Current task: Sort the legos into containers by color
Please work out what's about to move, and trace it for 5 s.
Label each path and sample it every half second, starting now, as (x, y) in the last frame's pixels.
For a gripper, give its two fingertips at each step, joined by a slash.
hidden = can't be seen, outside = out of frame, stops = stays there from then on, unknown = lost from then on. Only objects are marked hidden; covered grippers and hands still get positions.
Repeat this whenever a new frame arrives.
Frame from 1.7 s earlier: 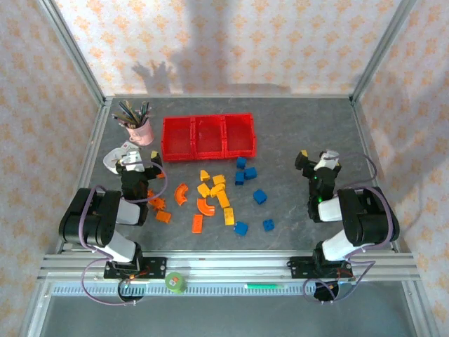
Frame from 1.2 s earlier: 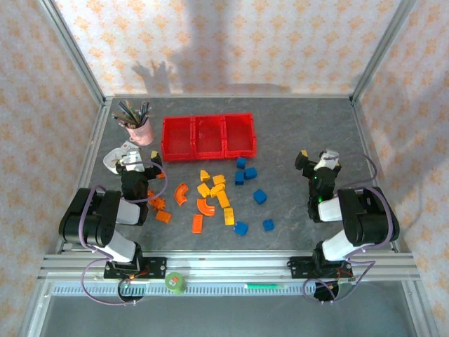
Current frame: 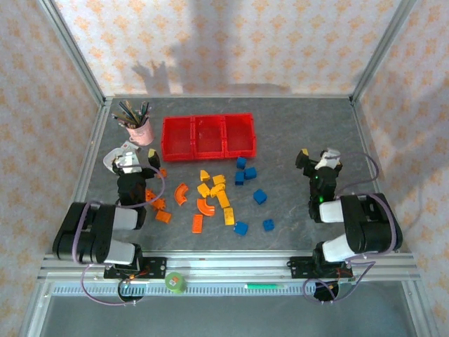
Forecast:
robot's left gripper: (124, 155)/(150, 150) (116, 152)/(140, 144) (114, 171)/(129, 156) (145, 174)/(162, 161) (167, 188)/(188, 181) (169, 194)/(188, 190) (172, 195)/(188, 193) (177, 193)/(186, 192) (176, 188)/(183, 187) (174, 141)/(181, 140) (175, 131)/(182, 131)
robot's right gripper: (307, 150)/(330, 157) (315, 139)/(336, 152) (301, 153)/(318, 165) (267, 167)/(287, 174) (235, 187)/(256, 187) (220, 195)/(242, 193) (219, 193)/(241, 192) (219, 193)/(241, 192) (215, 187)/(237, 186) (220, 166)/(242, 168) (221, 163)/(243, 163)

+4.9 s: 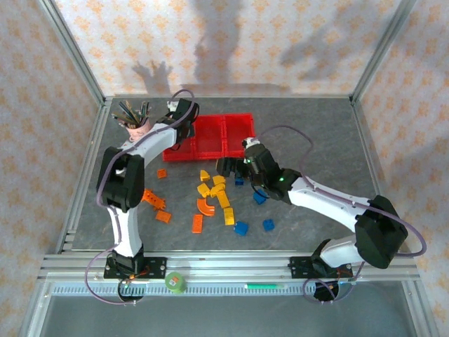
robot's left gripper: (174, 129)/(181, 128) (172, 134)/(183, 133) (167, 130)/(181, 128) (159, 171)/(175, 168) (155, 176)/(171, 171) (154, 176)/(167, 172) (159, 176)/(166, 174) (158, 176)/(165, 174) (171, 152)/(178, 150) (173, 133)/(181, 131) (173, 132)/(184, 130)
robot's right gripper: (221, 162)/(243, 163) (220, 159)/(243, 159) (222, 159)/(245, 159) (212, 182)/(235, 179) (206, 186)/(228, 183) (204, 187)/(227, 184) (204, 186)/(227, 182) (203, 183)/(225, 180) (213, 167)/(235, 167) (213, 162)/(236, 162) (210, 157)/(233, 156)

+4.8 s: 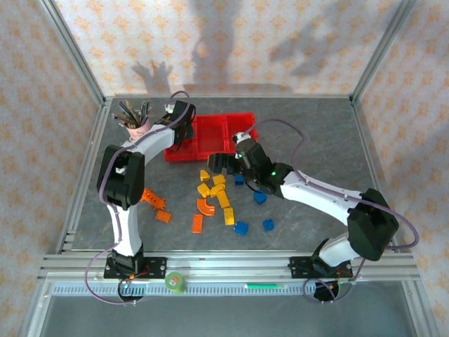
long orange lego chassis: (152, 199) (152, 199) (152, 199) (152, 199) (152, 199) (153, 200) (156, 195) (168, 170) (180, 145) (181, 140) (181, 140)
robot's left gripper: (174, 132)/(184, 130) (167, 135)/(180, 132) (149, 176)/(165, 168) (143, 199)/(159, 188) (145, 201)/(159, 192) (149, 200)/(157, 194) (152, 196)/(158, 192) (162, 149)/(168, 146) (177, 132)/(184, 131) (176, 136)/(184, 135) (174, 133)/(184, 132)
robot's right gripper: (212, 159)/(235, 158) (210, 161)/(233, 158) (200, 188)/(223, 182) (196, 194)/(219, 189) (197, 195)/(219, 190) (197, 196)/(220, 190) (200, 187)/(222, 183) (210, 166)/(233, 166) (214, 164)/(237, 165) stops

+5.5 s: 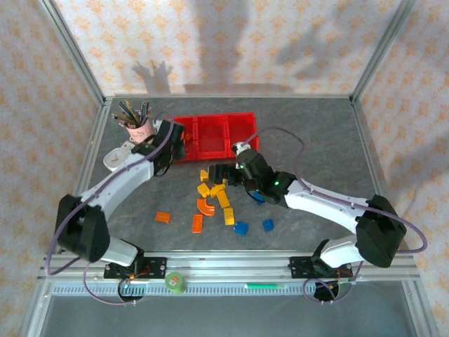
robot's left gripper: (166, 149)/(177, 147) (166, 201)/(182, 196) (155, 222)/(173, 213) (159, 216)/(175, 207) (164, 213)/(176, 208) (165, 213)/(172, 210) (169, 188)/(176, 186) (174, 143)/(181, 141) (177, 132)/(184, 131) (172, 133)/(184, 131) (172, 135)/(185, 133)
robot's right gripper: (212, 170)/(235, 168) (204, 195)/(226, 189) (204, 199)/(226, 193) (205, 197)/(227, 192) (205, 197)/(227, 191) (204, 196)/(227, 191) (214, 177)/(235, 177) (224, 166)/(245, 168) (225, 166)/(247, 168) (226, 165)/(247, 168) (227, 170)/(248, 171)

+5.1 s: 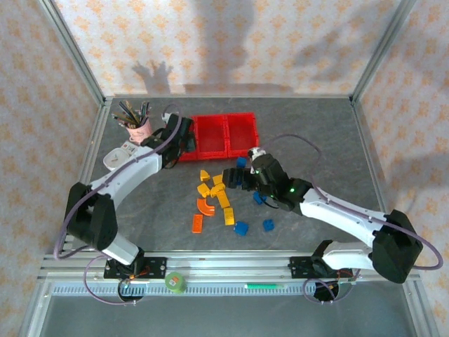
orange oblong lego: (197, 223) (197, 223) (197, 223) hidden hidden hidden hidden hidden hidden hidden (189, 139)
robot's left gripper: (176, 141)/(189, 138) (185, 190)/(199, 188) (188, 216)/(204, 216) (190, 222)/(204, 222) (193, 221)/(201, 221) (187, 201)/(195, 201) (170, 152)/(179, 151) (171, 128)/(179, 127) (175, 130)/(185, 128) (174, 138)/(186, 135) (182, 182)/(197, 179)
robot's right gripper: (226, 174)/(248, 173) (223, 200)/(245, 197) (231, 211)/(253, 209) (231, 209)/(252, 208) (231, 209)/(253, 207) (225, 199)/(247, 198) (221, 180)/(244, 180) (221, 177)/(243, 176) (220, 175)/(242, 174) (223, 177)/(245, 176) (228, 195)/(250, 192)

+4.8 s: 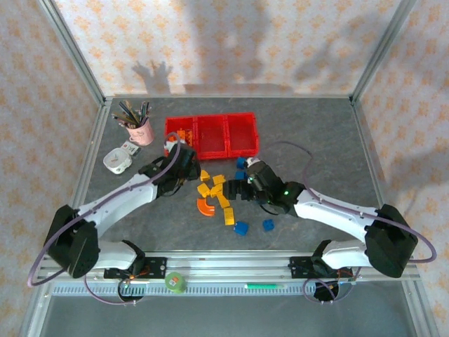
orange curved lego: (205, 209) (205, 209) (205, 209) (205, 209) (205, 208) (204, 203) (188, 171) hidden (182, 138) stops
robot's left gripper: (181, 168)/(194, 165) (186, 198)/(205, 194) (191, 205)/(209, 200) (195, 204)/(209, 200) (198, 202)/(206, 200) (197, 197)/(205, 196) (178, 169)/(185, 167) (165, 129)/(172, 126) (169, 130)/(180, 128) (162, 127)/(179, 122) (173, 163)/(195, 159)
robot's right gripper: (226, 187)/(249, 185) (228, 195)/(250, 193) (228, 194)/(249, 192) (227, 195)/(248, 193) (228, 195)/(249, 193) (227, 194)/(248, 192) (227, 176)/(247, 177) (227, 169)/(248, 172) (226, 167)/(247, 169) (232, 168)/(255, 170) (228, 185)/(252, 183)

